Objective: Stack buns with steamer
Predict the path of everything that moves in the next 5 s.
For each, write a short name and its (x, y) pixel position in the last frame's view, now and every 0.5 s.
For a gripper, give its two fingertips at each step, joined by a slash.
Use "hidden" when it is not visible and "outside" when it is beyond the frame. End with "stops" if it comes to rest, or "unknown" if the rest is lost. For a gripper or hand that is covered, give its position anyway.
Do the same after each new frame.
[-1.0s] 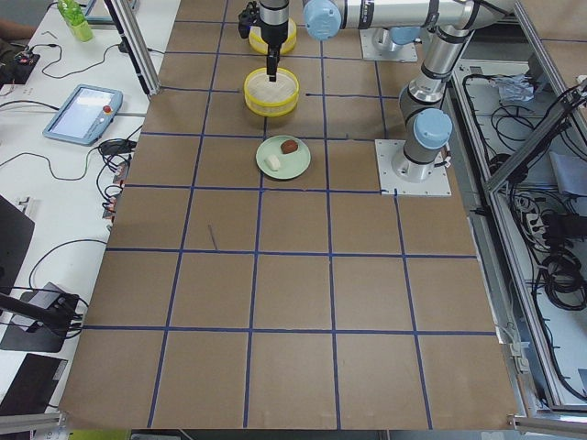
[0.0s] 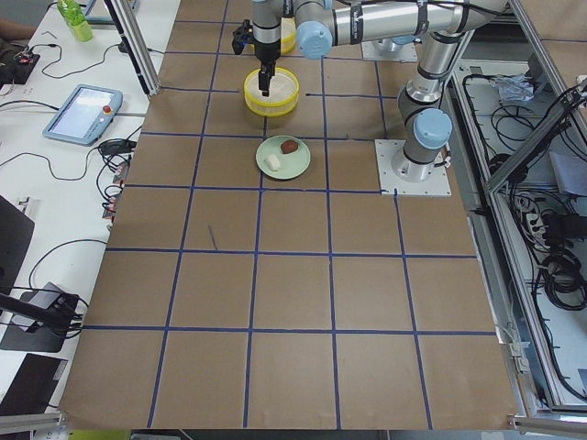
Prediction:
white bun: (272, 162) (272, 162) (272, 162) (270, 160) (257, 149) (255, 111) hidden hidden hidden hidden (269, 82)
yellow steamer tray: (272, 33) (272, 33) (272, 33) (272, 33) (272, 33) (272, 33) (271, 31) (270, 27) (268, 24) (265, 39) (265, 58)
right gripper: (265, 96)/(265, 88) (264, 133)/(264, 125) (268, 156)/(267, 148) (272, 164)/(271, 156) (259, 151)/(259, 145) (257, 113)/(257, 107) (257, 100)/(258, 93) (257, 104)/(258, 97) (258, 108)/(259, 100) (273, 136)/(273, 127) (285, 155)/(285, 147)
left gripper: outside outside outside outside outside outside outside outside (268, 9)/(268, 6) (265, 24)/(265, 22) (265, 42)/(265, 39)

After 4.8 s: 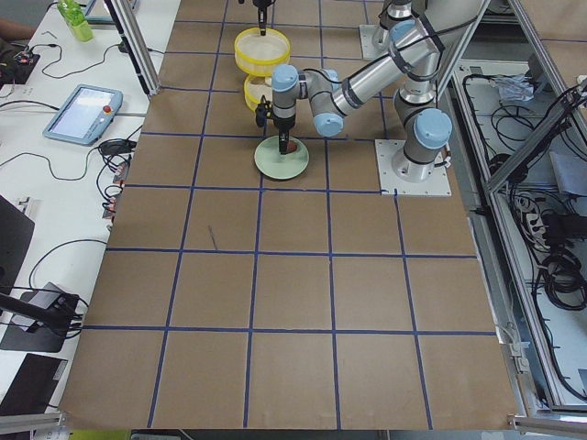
brown bun: (288, 147) (287, 152) (276, 136) (266, 117) (264, 95) (263, 74) (266, 65) (272, 64) (277, 62) stops
yellow steamer tray: (262, 50) (268, 69) (270, 75) stops
right gripper: (283, 154)/(283, 146) (287, 156)/(287, 148) (277, 139)/(277, 132) (267, 120)/(267, 113) (266, 99)/(266, 92) (265, 78)/(265, 71) (266, 72)/(266, 64) (268, 74)/(268, 66) (270, 75)/(271, 67) (275, 78)/(275, 69) (278, 79)/(278, 71)
left gripper: (263, 35)/(263, 32) (268, 51)/(268, 48) (270, 57)/(270, 53) (271, 60)/(271, 56) outside outside outside outside outside outside outside

